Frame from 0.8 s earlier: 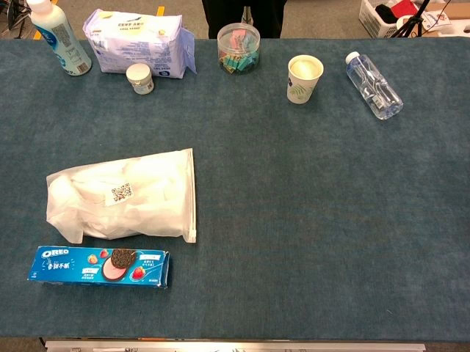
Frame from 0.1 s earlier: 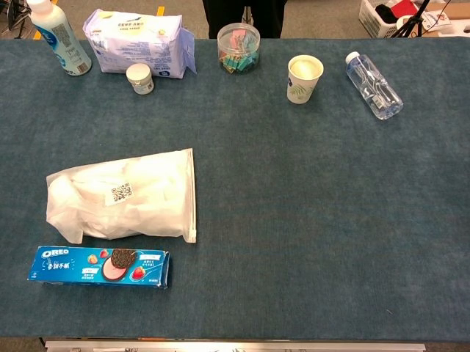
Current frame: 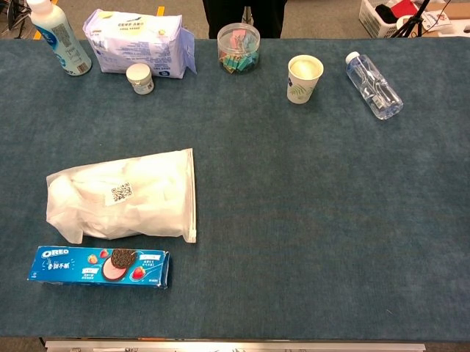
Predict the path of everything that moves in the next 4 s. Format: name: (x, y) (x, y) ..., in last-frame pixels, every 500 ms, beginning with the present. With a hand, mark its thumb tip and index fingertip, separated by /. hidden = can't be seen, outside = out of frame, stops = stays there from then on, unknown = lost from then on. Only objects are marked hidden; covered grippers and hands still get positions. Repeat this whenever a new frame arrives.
five-fingered robot hand: outside (72, 177)/(90, 161) (97, 202)/(110, 174) (108, 216)/(119, 184) (106, 233)/(121, 198) (104, 242)/(121, 203) (103, 236)/(120, 196) (73, 199)/(85, 163) (26, 158)/(33, 128)

